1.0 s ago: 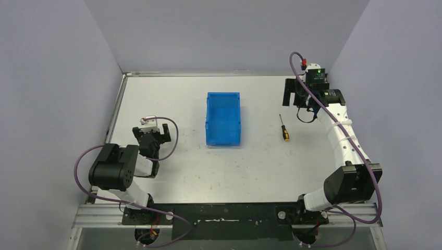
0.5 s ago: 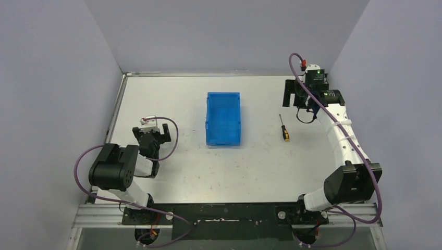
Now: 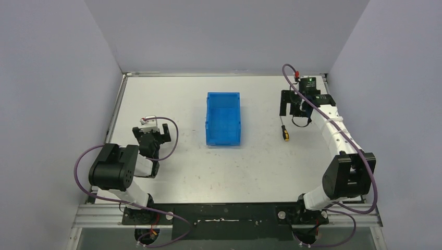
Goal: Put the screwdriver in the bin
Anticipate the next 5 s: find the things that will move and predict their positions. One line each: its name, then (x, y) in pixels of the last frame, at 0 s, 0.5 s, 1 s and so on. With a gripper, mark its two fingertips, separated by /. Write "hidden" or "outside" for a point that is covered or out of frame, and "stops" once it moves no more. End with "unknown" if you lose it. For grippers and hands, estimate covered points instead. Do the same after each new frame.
yellow and black screwdriver: (284, 128) (284, 128) (284, 128) (285, 126) (287, 120) (293, 103) (284, 104) (254, 106) (230, 109) (224, 110) (220, 120)
right gripper: (282, 115)/(294, 115) (277, 127)/(289, 127) (277, 132)/(288, 132) (282, 131)/(288, 131) (285, 126)/(291, 126) (290, 109)/(296, 110) (281, 108)/(288, 109) (251, 112)/(257, 112) (227, 115)/(233, 115) (220, 115)/(227, 116) (217, 125)/(224, 126)

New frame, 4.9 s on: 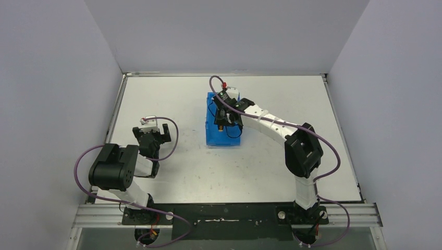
right gripper: (217, 124)/(224, 125) (217, 131)/(224, 131) (215, 130)/(226, 130) (212, 118)/(225, 119) (216, 109)/(228, 110) (242, 103)/(254, 104) (279, 101)/(291, 103) (285, 105)/(297, 106) stops

